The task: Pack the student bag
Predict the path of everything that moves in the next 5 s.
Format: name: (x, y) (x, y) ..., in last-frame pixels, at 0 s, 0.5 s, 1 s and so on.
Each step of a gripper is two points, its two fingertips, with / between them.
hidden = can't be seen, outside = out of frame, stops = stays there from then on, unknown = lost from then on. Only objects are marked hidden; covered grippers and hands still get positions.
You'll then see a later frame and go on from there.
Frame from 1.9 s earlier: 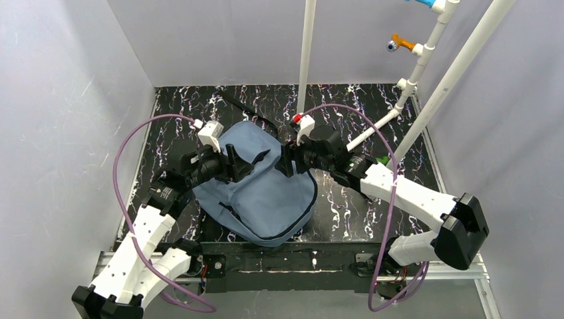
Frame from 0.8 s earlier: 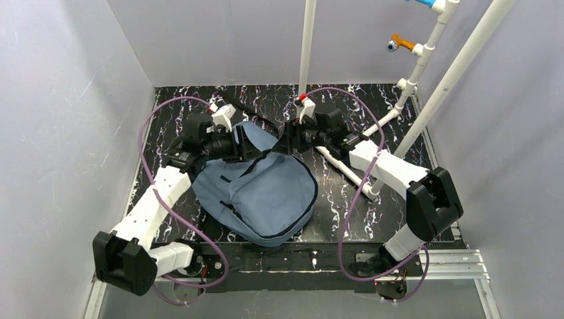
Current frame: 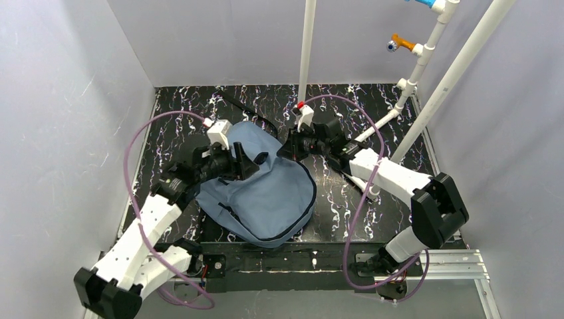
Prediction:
robot's left gripper: (247, 164)/(257, 166) (210, 167)/(229, 162) (217, 177)/(221, 175) (222, 175)/(225, 174) (209, 172)/(215, 169) (212, 173)/(222, 170) (232, 156)/(241, 155) (223, 164)/(234, 163) (216, 177)/(228, 175) (214, 185)/(226, 181) (215, 180)/(226, 175)
robot's right gripper: (276, 153)/(277, 153) (270, 153)/(272, 152) (264, 159)/(264, 159) (232, 181)/(232, 181) (239, 175)/(239, 175) (237, 173)/(241, 170) (259, 167)/(271, 157) (247, 191)/(249, 171) (240, 195)/(238, 171) (239, 195)/(238, 182) (233, 185)/(233, 182)

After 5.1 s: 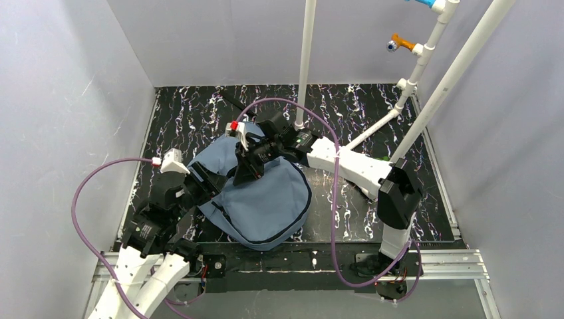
robot's left gripper: (214, 182)/(225, 177) (228, 151)/(232, 150) (215, 148)/(220, 146) (174, 164)/(187, 156) (173, 186)/(184, 175) (192, 194)/(199, 188) (220, 189)/(230, 185) (228, 187)/(228, 187) (227, 186)/(227, 186) (225, 187)/(225, 187) (222, 187)/(226, 186)
robot's right gripper: (233, 185)/(233, 183) (245, 173)/(252, 164) (224, 183)/(231, 174) (210, 172)/(221, 164) (215, 182)/(223, 174) (221, 177)/(221, 177) (225, 168)/(225, 168) (231, 168)/(231, 168) (250, 154)/(250, 154) (270, 137)/(270, 137) (274, 137)/(278, 136)

